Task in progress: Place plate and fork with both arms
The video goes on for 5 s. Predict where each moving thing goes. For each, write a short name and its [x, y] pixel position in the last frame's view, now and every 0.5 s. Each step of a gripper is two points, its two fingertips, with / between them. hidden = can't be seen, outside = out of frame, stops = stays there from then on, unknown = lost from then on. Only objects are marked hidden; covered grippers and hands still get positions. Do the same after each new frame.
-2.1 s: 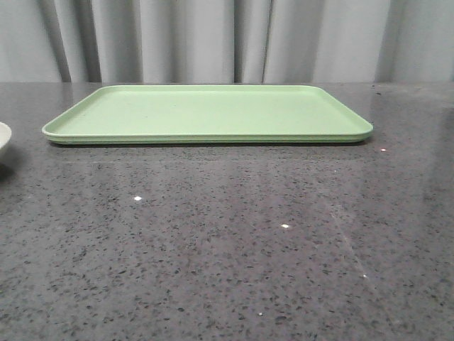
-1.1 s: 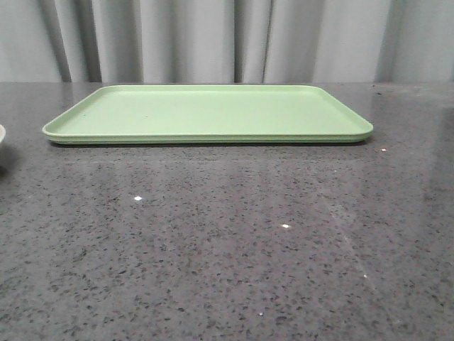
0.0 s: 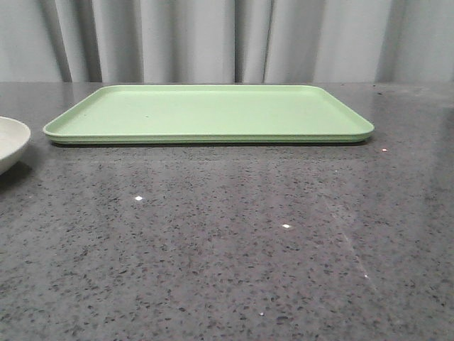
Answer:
pale pink plate: [0, 143] [0, 113] [33, 73] [114, 21] [201, 40] [204, 83] [196, 92] [196, 97] [198, 104] stops
yellow plastic fork: hidden hidden [42, 73] [148, 21] [226, 38] [225, 83] [217, 94] [217, 98] [220, 104] stops
light blue spoon: hidden hidden hidden [109, 18] [192, 40] [194, 82] [187, 91] [187, 96] [189, 102] stops
robot's left gripper: outside outside outside [43, 13]/[44, 12] [125, 43]/[127, 42] [129, 79]/[131, 78] [123, 81]/[125, 80] [123, 87]/[125, 87] [117, 90]/[132, 83] [90, 51]/[106, 45] [31, 5]/outside

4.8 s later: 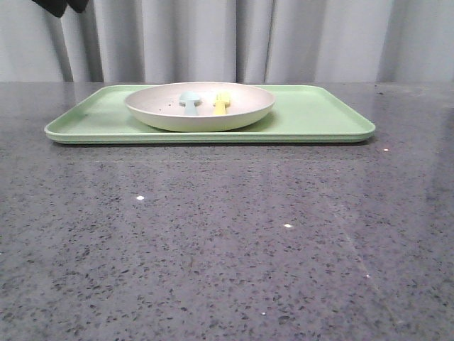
yellow plastic fork: [221, 106] [221, 106] [221, 106] [221, 106] [221, 106] [221, 106] [221, 106] [222, 103] [223, 81] [260, 42] [284, 65]
robot's left gripper: [58, 10]/[76, 5] outside outside outside outside outside outside outside outside outside outside
robot's right gripper: outside outside outside [233, 16]/[272, 21] [198, 78]/[236, 84] [197, 97]/[233, 102] [200, 105]/[235, 109] [216, 109]/[222, 109] [216, 86]/[222, 87] [252, 43]/[258, 44] [293, 53]/[300, 54]

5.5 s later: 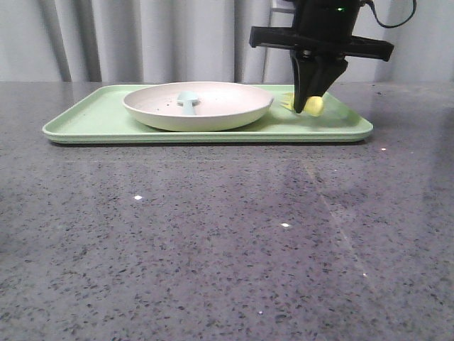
yellow plastic fork: [303, 104] [305, 116] stops
robot's right gripper: [297, 105]/[303, 106] [293, 100]/[316, 104] [305, 41]/[329, 46] outside outside outside outside outside outside stops

